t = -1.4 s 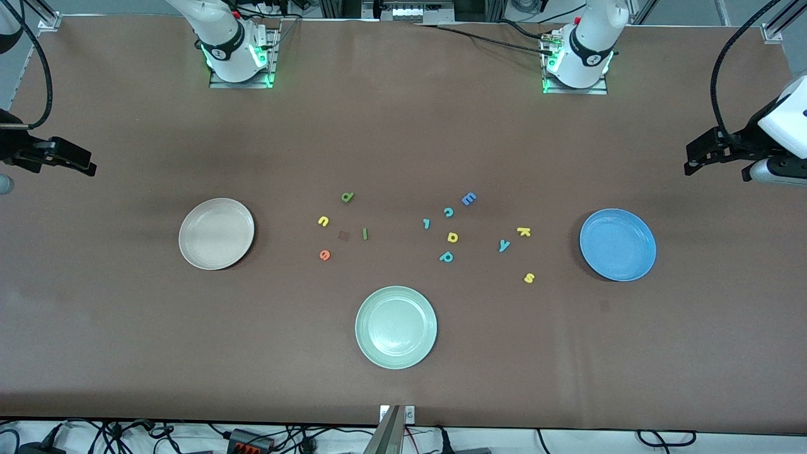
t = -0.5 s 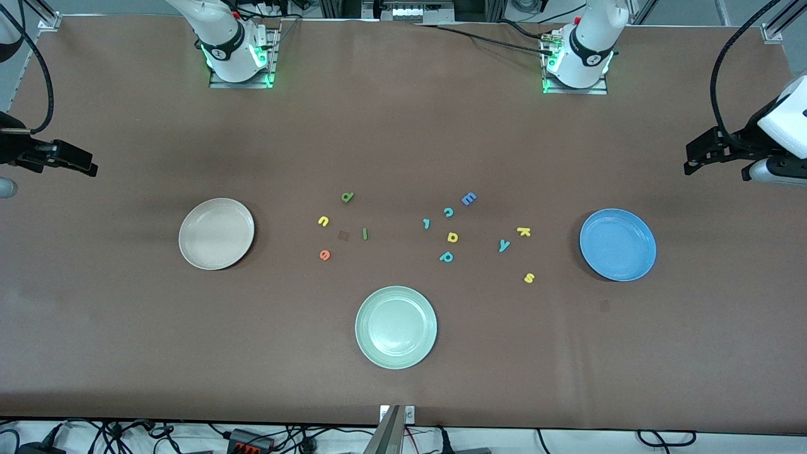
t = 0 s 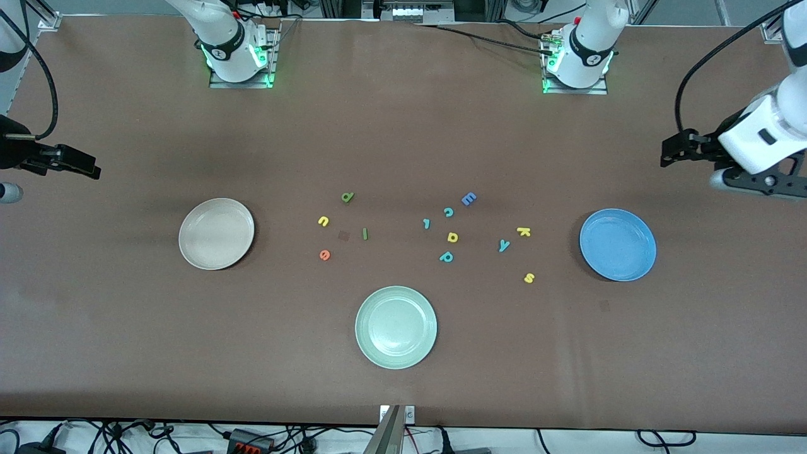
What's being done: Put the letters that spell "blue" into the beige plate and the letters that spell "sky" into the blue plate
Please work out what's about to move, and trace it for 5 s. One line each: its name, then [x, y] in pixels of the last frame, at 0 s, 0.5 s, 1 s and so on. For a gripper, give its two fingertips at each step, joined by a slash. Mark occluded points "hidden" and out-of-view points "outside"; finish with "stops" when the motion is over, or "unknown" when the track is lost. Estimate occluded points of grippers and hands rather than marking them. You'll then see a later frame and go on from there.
yellow letter u: [323, 221] [323, 221] [323, 221] [323, 221] hidden hidden hidden [323, 221] [323, 222] [308, 225] [298, 227]
robot's left gripper: [662, 163]/[712, 170] [656, 162]/[705, 170] [654, 183]/[702, 195] [636, 192]/[681, 205] [556, 221]/[593, 235] [533, 264]/[565, 283] [526, 277]/[552, 297] [524, 275]/[544, 290] [528, 278]/[537, 285] [566, 268]/[574, 273] [608, 236]/[615, 239]
robot's right gripper: [51, 170]/[98, 174] [109, 194]/[153, 193] [210, 221]/[247, 215] [273, 230]/[307, 225] [288, 221]/[321, 227] [303, 214]/[333, 226] [310, 215]/[334, 226] [315, 213]/[335, 223] [320, 216]/[332, 222] [321, 220]/[329, 224] [258, 229]/[267, 232]

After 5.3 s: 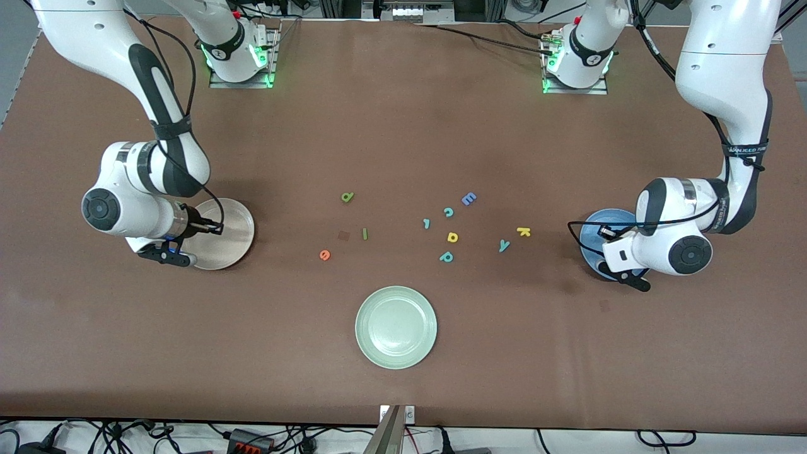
robot's left gripper: [607, 235]/[616, 240] [569, 230]/[600, 242] [496, 230]/[530, 238] [490, 237]/[520, 245] [495, 245]/[518, 251] [499, 245]/[511, 248] [501, 246]/[510, 248] [547, 244]/[558, 246] [605, 233]/[616, 237] [595, 230]/[622, 238] [558, 228]/[593, 233]
robot's right gripper: [215, 224]/[223, 226] [208, 225]/[229, 230] [267, 212]/[301, 213] [323, 199]/[355, 205] [338, 192]/[365, 208] [344, 190]/[367, 207] [344, 192]/[364, 207] [350, 197]/[358, 203] [345, 208]/[353, 213] [261, 234]/[270, 238] [225, 229]/[234, 232]

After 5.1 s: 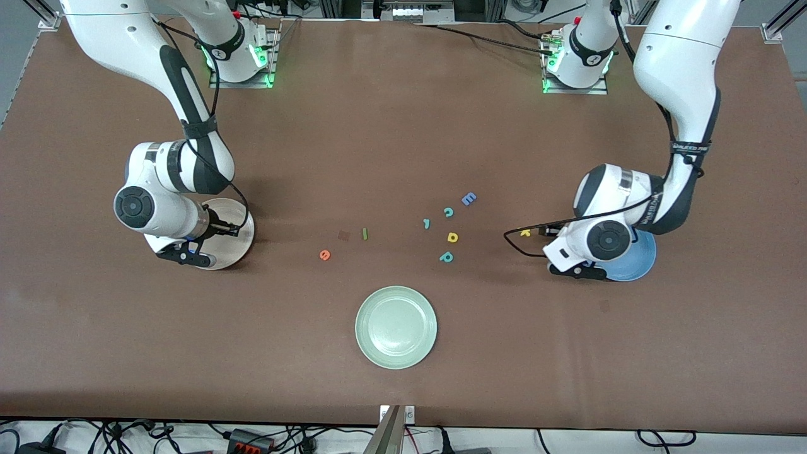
robot's left gripper: [549, 230]/[584, 233] [527, 232]/[559, 224] [500, 236]/[526, 217] [522, 241]/[545, 218] [508, 240]/[525, 213] [509, 238]/[525, 212] [510, 236]/[524, 212] [518, 241]/[529, 218] [520, 239]/[527, 223] stops
robot's right gripper: [226, 227]/[236, 229] [227, 222]/[242, 226] [254, 242]/[288, 243] [331, 243]/[364, 235] [348, 242]/[372, 238] [357, 238]/[374, 235] [360, 239]/[372, 237] [364, 240]/[367, 240] [329, 254]/[333, 254] [248, 248]/[251, 248] [213, 226]/[217, 226]

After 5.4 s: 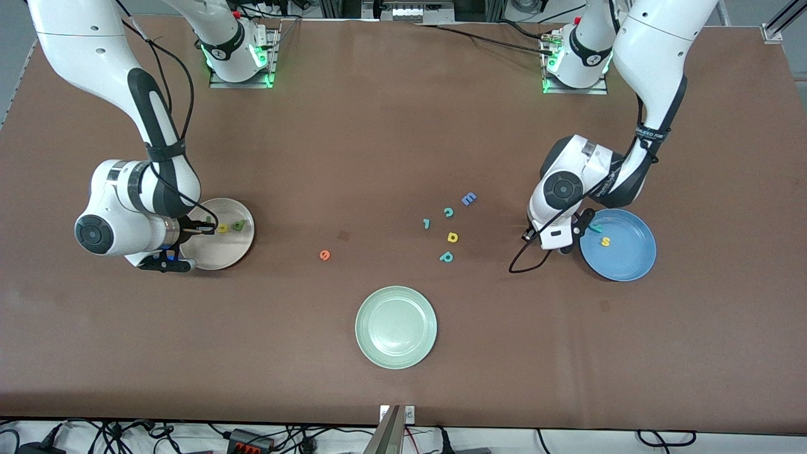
robot's left gripper: [533, 229]/[538, 222] [568, 229]/[575, 224] [598, 234]/[606, 230] [602, 234]/[612, 230] [597, 241]/[628, 227] [607, 246]/[645, 236] [601, 235]/[646, 231] [632, 217]/[681, 217] [675, 176]/[727, 178] [666, 170]/[718, 173] [666, 172]/[718, 175]
robot's right gripper: [209, 224]/[212, 224] [196, 232]/[219, 233] [247, 258]/[282, 251] [290, 268]/[323, 257] [302, 269]/[334, 259] [311, 264]/[342, 257] [313, 259]/[337, 255] [318, 257]/[327, 256] [276, 251]/[286, 251] [231, 223]/[241, 222] [210, 218]/[225, 218]

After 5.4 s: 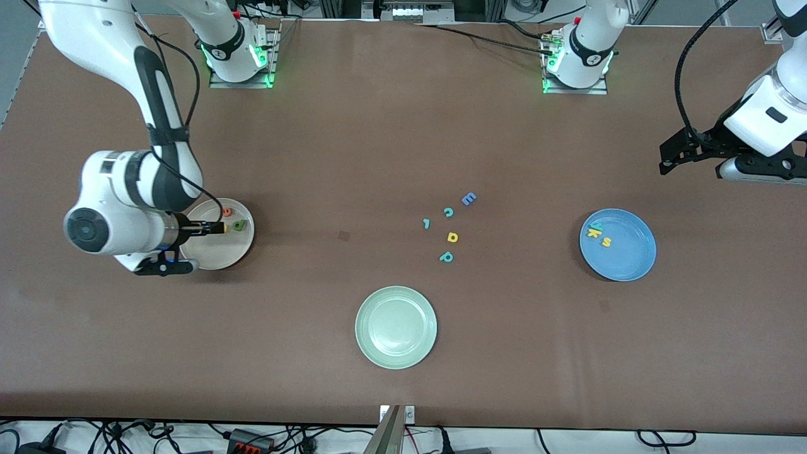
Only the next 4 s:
robot's right gripper: [188, 227]/[221, 226] [149, 237]/[189, 236] [58, 219]/[101, 223] [15, 199]/[65, 202] [36, 181]/[84, 185] [40, 171]/[88, 175] [44, 170]/[92, 173] stops

